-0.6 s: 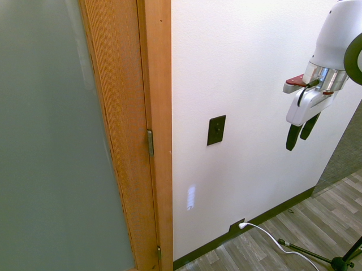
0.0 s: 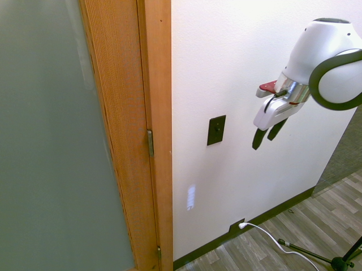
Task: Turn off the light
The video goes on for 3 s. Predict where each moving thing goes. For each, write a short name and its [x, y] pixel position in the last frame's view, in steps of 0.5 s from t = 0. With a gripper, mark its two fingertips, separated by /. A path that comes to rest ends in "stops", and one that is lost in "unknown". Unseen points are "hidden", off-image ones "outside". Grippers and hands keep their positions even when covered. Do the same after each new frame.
robot gripper: [255, 148]/[269, 139] [239, 143]/[254, 135] [223, 138]/[239, 130] [212, 136]/[227, 129] [213, 135]/[221, 131] [216, 133]/[219, 132] [216, 133]/[219, 132]

